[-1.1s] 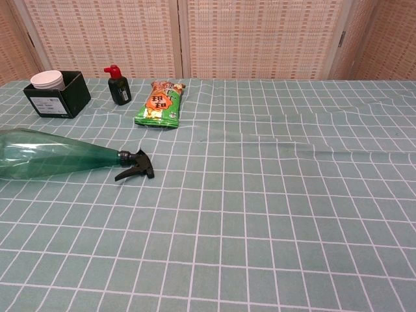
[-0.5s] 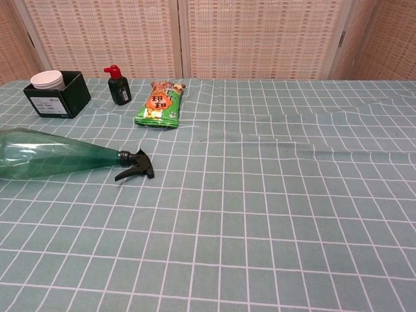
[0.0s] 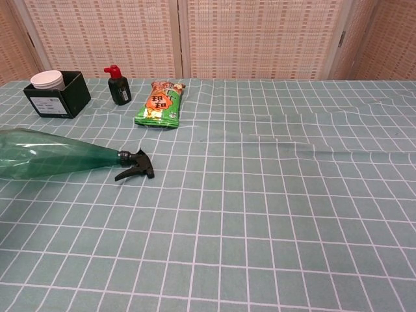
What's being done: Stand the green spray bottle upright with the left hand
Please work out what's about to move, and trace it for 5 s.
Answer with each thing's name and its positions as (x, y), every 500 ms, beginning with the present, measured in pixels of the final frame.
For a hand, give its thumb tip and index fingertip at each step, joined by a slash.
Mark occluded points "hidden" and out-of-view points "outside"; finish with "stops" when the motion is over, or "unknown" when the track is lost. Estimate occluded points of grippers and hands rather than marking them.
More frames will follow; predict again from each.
green spray bottle: (57, 156) (57, 156) (57, 156) (57, 156) (57, 156) (57, 155) (55, 154) (51, 157) (55, 138) (59, 111) (53, 74)
left robot hand: outside (85, 139)/(108, 72) (100, 157)/(122, 101) (99, 170)/(128, 116) (104, 166)/(136, 116) (91, 164)/(122, 114) (84, 174)/(109, 125) (79, 172)/(98, 135) (84, 148)/(95, 115) (86, 111)/(87, 81) (71, 55)/(58, 25)

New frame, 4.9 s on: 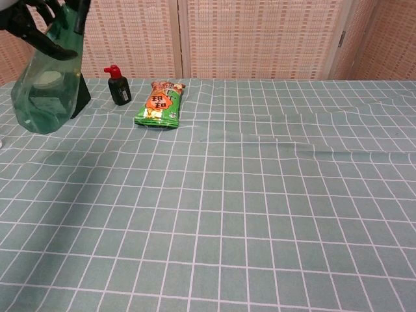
green spray bottle: (54, 70) (51, 88) (70, 68) (60, 92) (63, 104) (61, 105) (49, 108) stops
left robot hand: (76, 55)/(66, 26) (53, 57)/(23, 23) (57, 30)/(27, 13) (58, 71)/(29, 38) (60, 83)/(32, 53) (59, 81)/(31, 47) (50, 82)/(23, 41) (38, 89)/(10, 60) (13, 90)/(0, 65) outside outside

